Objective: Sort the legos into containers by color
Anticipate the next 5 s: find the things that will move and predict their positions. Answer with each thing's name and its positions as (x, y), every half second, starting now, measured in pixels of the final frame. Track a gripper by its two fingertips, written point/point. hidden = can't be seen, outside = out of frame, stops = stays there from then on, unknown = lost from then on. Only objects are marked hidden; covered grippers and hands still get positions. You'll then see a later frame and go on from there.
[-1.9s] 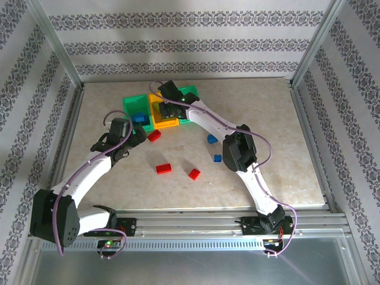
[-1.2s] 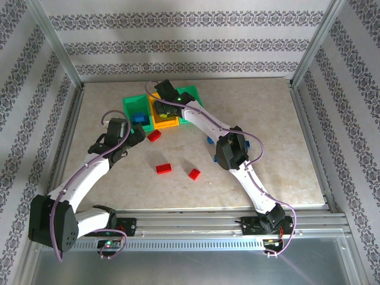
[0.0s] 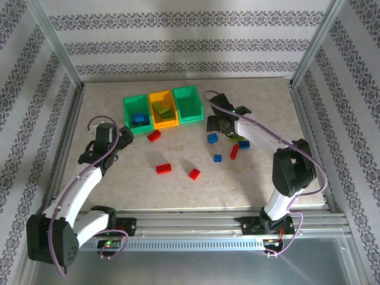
long lime green brick: (236, 137) (236, 137) (236, 137) (236, 137) hidden hidden hidden (167, 114) stops
robot's left gripper: (107, 145)/(126, 133) (108, 144)/(126, 133) (108, 145)/(126, 132) (109, 146)/(127, 134) (109, 146)/(127, 134) (109, 146)/(127, 134) (110, 146)/(128, 135) (111, 146)/(128, 135) (111, 146)/(129, 135) (113, 146)/(130, 135) (123, 147)/(140, 137)
robot's right gripper: (213, 126)/(231, 128) (232, 132)/(251, 136) (229, 134)/(247, 137) (229, 138)/(243, 140) (228, 138)/(239, 139) (193, 115)/(205, 114) (164, 105)/(175, 102) (161, 106)/(171, 102) (158, 105)/(172, 100) (165, 105)/(177, 102) (172, 105)/(183, 103)

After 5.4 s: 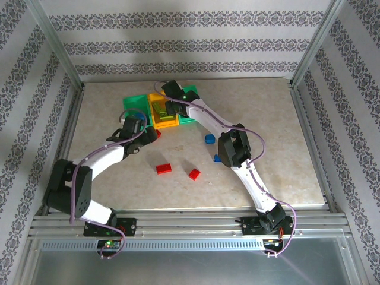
green bin with blue bricks: (138, 114) (138, 114) (138, 114) (138, 114) (138, 114) (138, 114) (138, 114) (138, 115) (140, 122) (141, 127) (141, 128)
yellow bin: (163, 109) (163, 109) (163, 109) (163, 109) (163, 109) (163, 109) (163, 109) (164, 110) (166, 120) (167, 124) (167, 125)
green bin: (188, 105) (188, 105) (188, 105) (188, 105) (188, 105) (188, 105) (188, 105) (188, 106) (191, 115) (193, 121) (193, 121)
long lime green brick: (167, 115) (167, 115) (167, 115) (167, 115) (167, 115) (167, 115) (167, 115) (167, 116) (168, 125) (169, 130) (169, 130)
lime green brick: (157, 107) (157, 107) (157, 107) (157, 107) (157, 107) (157, 107) (157, 107) (158, 109) (160, 116) (161, 121) hidden
robot's left gripper: (135, 141)/(152, 134) (138, 138)/(154, 132) (143, 135)/(160, 130) (143, 139)/(157, 135) (142, 139)/(157, 135) (143, 138)/(155, 135) (140, 138)/(152, 135) (137, 134)/(150, 130) (136, 133)/(148, 129) (138, 131)/(151, 128) (159, 121)/(172, 119)
robot's right gripper: (172, 109)/(182, 108) (173, 111)/(181, 109) (172, 111)/(181, 109) (171, 111)/(182, 109) (171, 110)/(182, 108) (173, 109)/(183, 107) (173, 109)/(180, 108) (175, 111)/(179, 111) (178, 123)/(181, 122) (178, 131)/(189, 130) (202, 130)/(216, 131)

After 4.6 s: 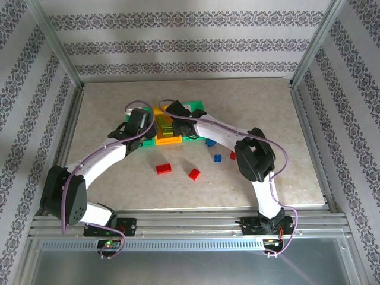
robot's left gripper: (139, 130)/(152, 126) (165, 118)/(178, 117) (183, 119)/(195, 120) (181, 118)/(199, 119) (155, 115)/(177, 114) (125, 129)/(148, 123) (123, 134)/(146, 128) (125, 136)/(146, 130) (127, 138)/(148, 132) (130, 143)/(151, 137) (131, 143)/(152, 137)
robot's right gripper: (179, 130)/(190, 129) (208, 134)/(223, 135) (218, 147)/(234, 150) (210, 156)/(225, 159) (195, 171)/(209, 172) (189, 175)/(202, 176) (188, 175)/(198, 175) (193, 169)/(199, 169) (195, 126)/(200, 127) (189, 123)/(197, 123) (190, 124)/(200, 124)

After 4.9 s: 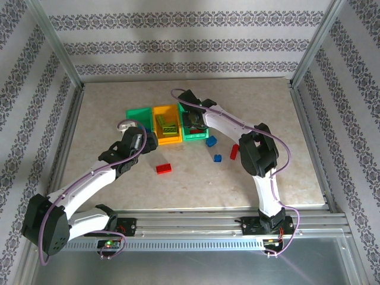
narrow red brick: (235, 151) (235, 151) hidden hidden hidden hidden hidden (223, 145) hidden hidden hidden
robot's right gripper: (189, 123)/(198, 123) (206, 131)/(217, 132) (229, 153)/(240, 156) (232, 154)/(243, 157) (229, 155)/(238, 157) (224, 152)/(233, 154) (222, 149)/(232, 152) (221, 147)/(227, 148) (212, 136)/(217, 137) (194, 125)/(199, 125) (188, 124)/(196, 124)

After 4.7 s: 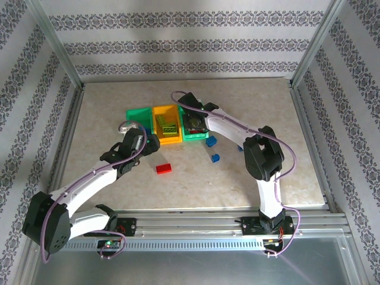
robot's left gripper: (134, 147)/(154, 140) (137, 146)/(157, 145) (140, 157)/(160, 160) (140, 170)/(159, 174) (144, 169)/(163, 174) (148, 166)/(165, 171) (153, 165)/(165, 168) (157, 164)/(164, 166) (174, 134)/(181, 135) (189, 120)/(196, 122) (191, 121)/(201, 123)
robot's right gripper: (191, 124)/(196, 124) (188, 124)/(197, 123) (194, 120)/(207, 120) (211, 127)/(233, 130) (220, 130)/(242, 135) (220, 130)/(242, 134) (220, 129)/(242, 135) (221, 131)/(243, 136) (227, 133)/(249, 140) (235, 136)/(256, 145) (238, 138)/(259, 147)

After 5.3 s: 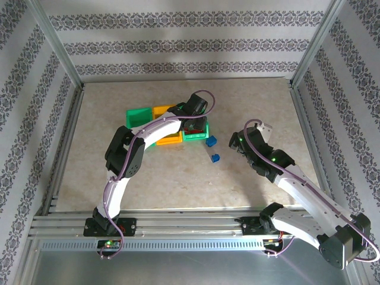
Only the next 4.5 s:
robot's left gripper: (191, 120)/(201, 123) (187, 120)/(202, 124) (194, 139)/(213, 140) (200, 142)/(217, 139) (200, 143)/(216, 140) (203, 142)/(217, 139) (205, 142)/(216, 140) (203, 146)/(213, 144) (197, 149)/(206, 148) (185, 135)/(195, 135)
robot's right gripper: (238, 138)/(259, 147) (240, 138)/(261, 147) (250, 143)/(270, 155) (250, 147)/(270, 158) (249, 148)/(268, 159) (248, 149)/(268, 160) (249, 150)/(268, 161) (249, 150)/(268, 161) (249, 150)/(268, 161) (243, 153)/(263, 162)

